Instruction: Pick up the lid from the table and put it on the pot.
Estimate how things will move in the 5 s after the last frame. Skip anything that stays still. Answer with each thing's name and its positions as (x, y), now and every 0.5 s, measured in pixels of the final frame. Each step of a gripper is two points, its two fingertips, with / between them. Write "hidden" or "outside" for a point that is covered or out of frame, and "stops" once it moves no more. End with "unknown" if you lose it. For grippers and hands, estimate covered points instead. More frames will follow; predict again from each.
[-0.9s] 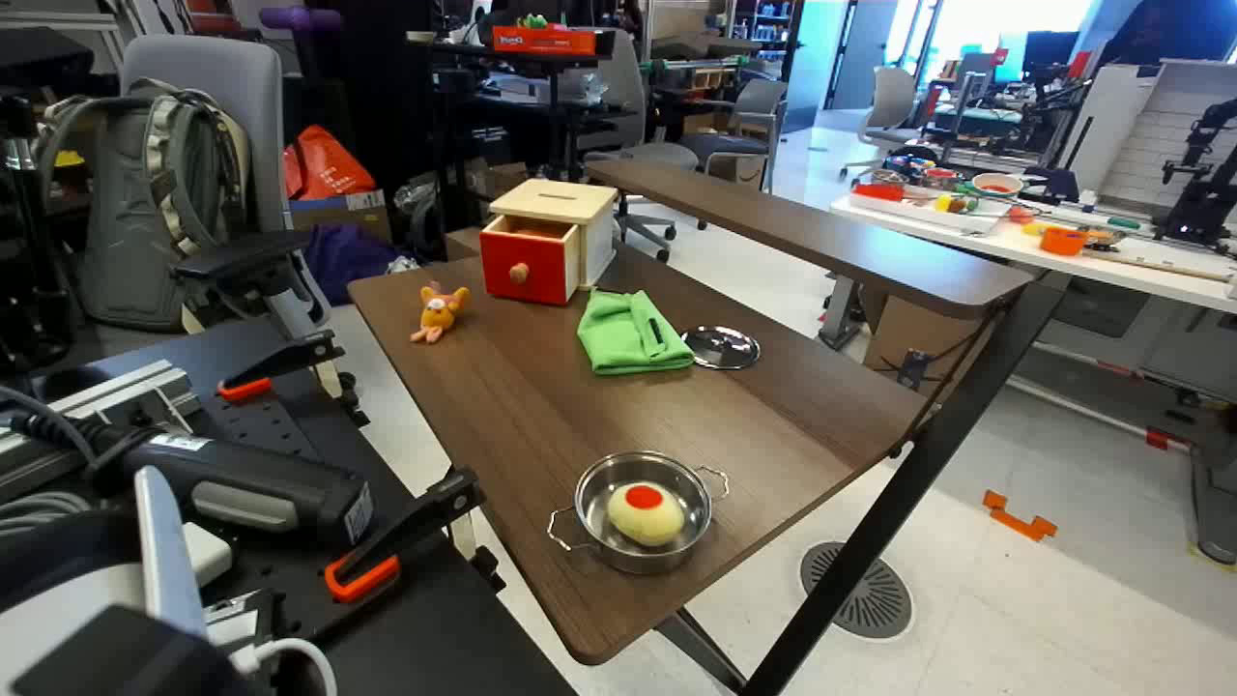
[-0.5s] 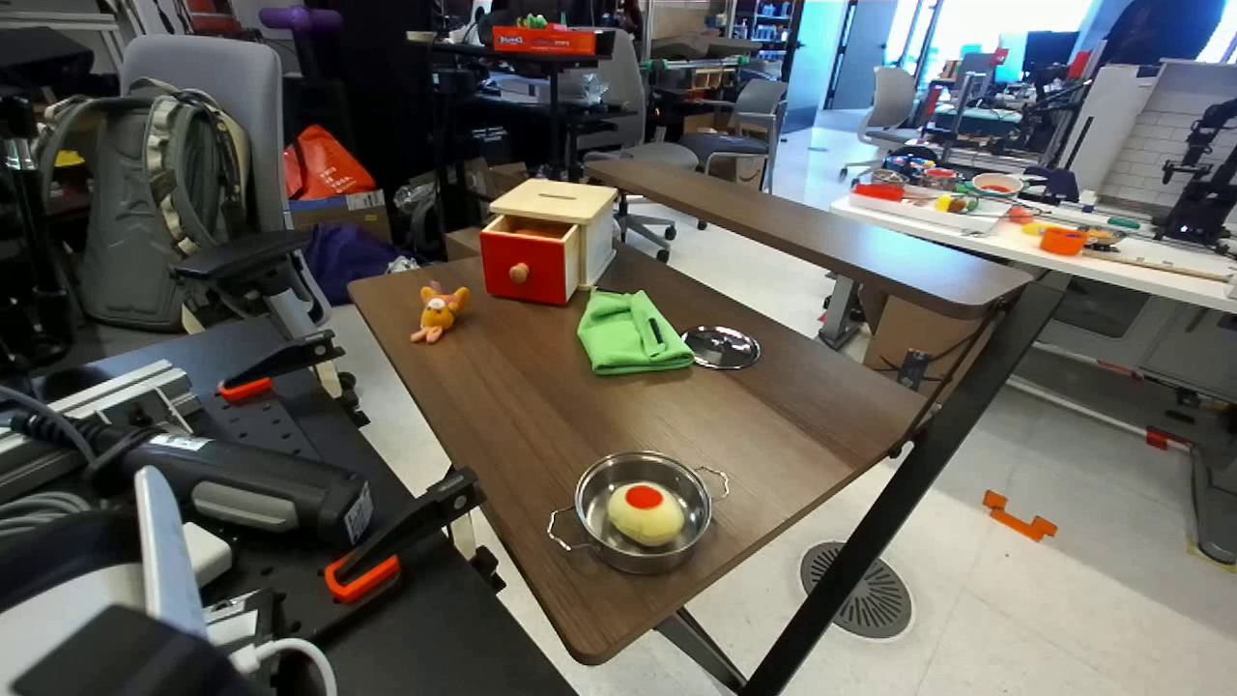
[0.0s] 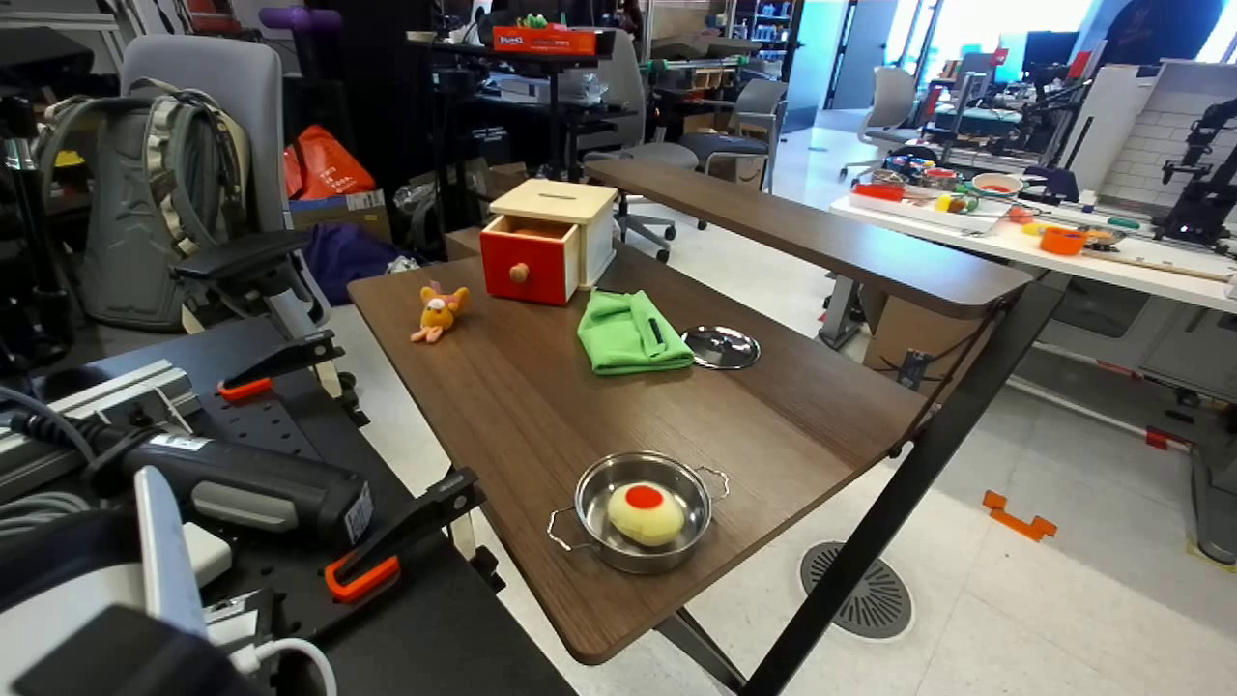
gripper: outside (644, 122)/(580, 94) (705, 249)/(652, 218) (730, 289)/(683, 258) (733, 324)/(686, 293) (735, 335)/(688, 304) (738, 344)/(691, 313) (733, 357)/(695, 331) (722, 353)/(711, 345) stops

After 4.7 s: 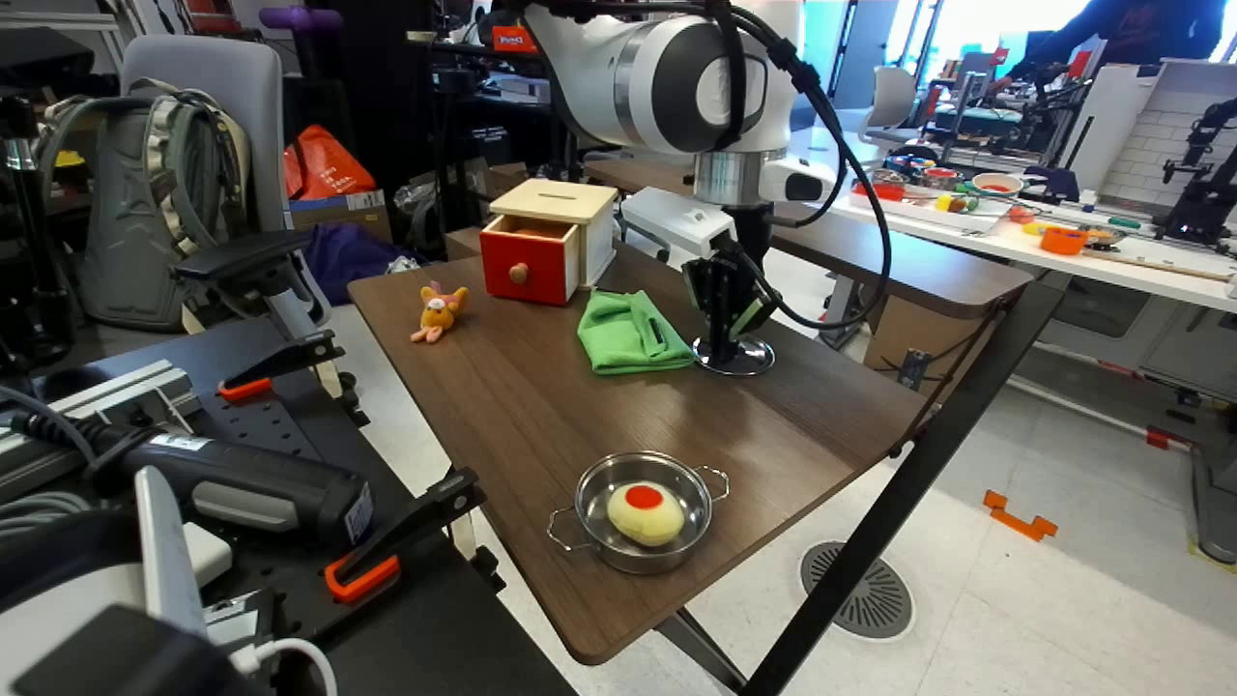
round steel lid: (733, 354) (717, 377) (702, 401) (687, 424) (674, 435) (660, 475) (654, 486) (650, 490) (646, 493) (651, 494) (657, 495)
gripper: (728, 357)/(719, 351) (724, 349)/(714, 343) (701, 389)/(689, 382) (683, 428)/(669, 419) (671, 439)/(655, 429) (658, 479)/(639, 467) (648, 496)/(629, 484) (645, 486)/(627, 475) (642, 496)/(624, 484) (649, 504)/(632, 492) (657, 500)/(640, 488)

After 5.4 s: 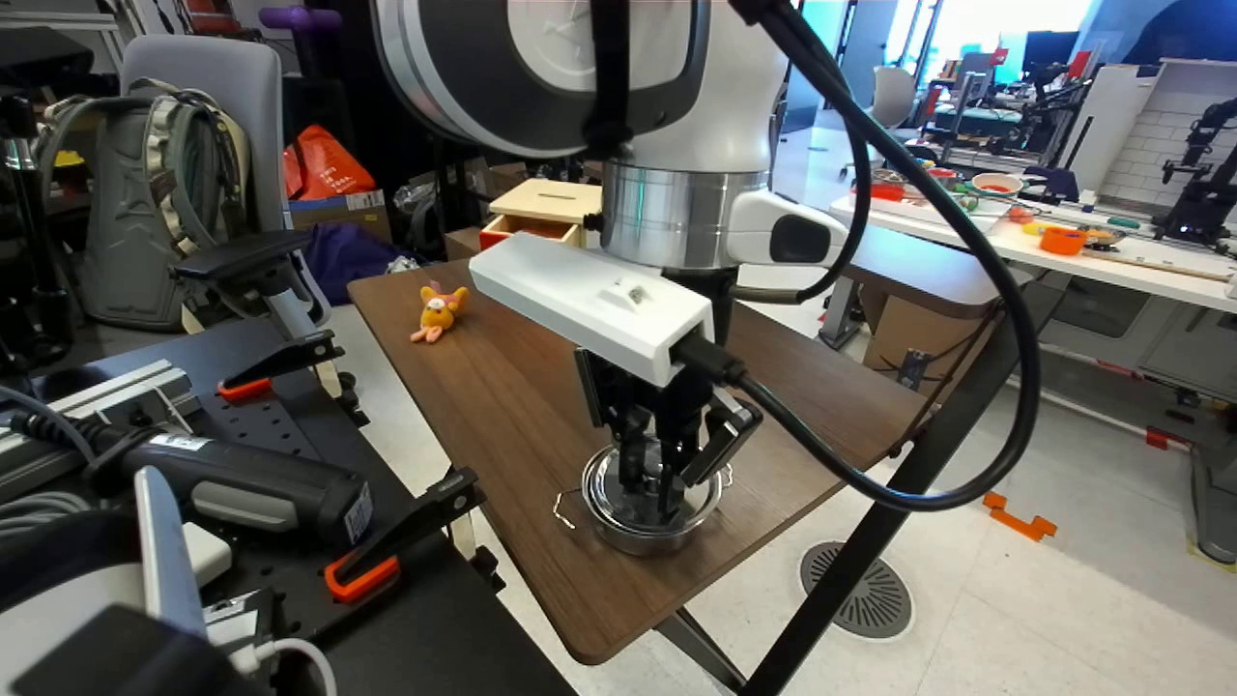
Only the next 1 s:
gripper: (665, 507)/(631, 483) (692, 515)/(610, 458) (692, 460)/(601, 406)

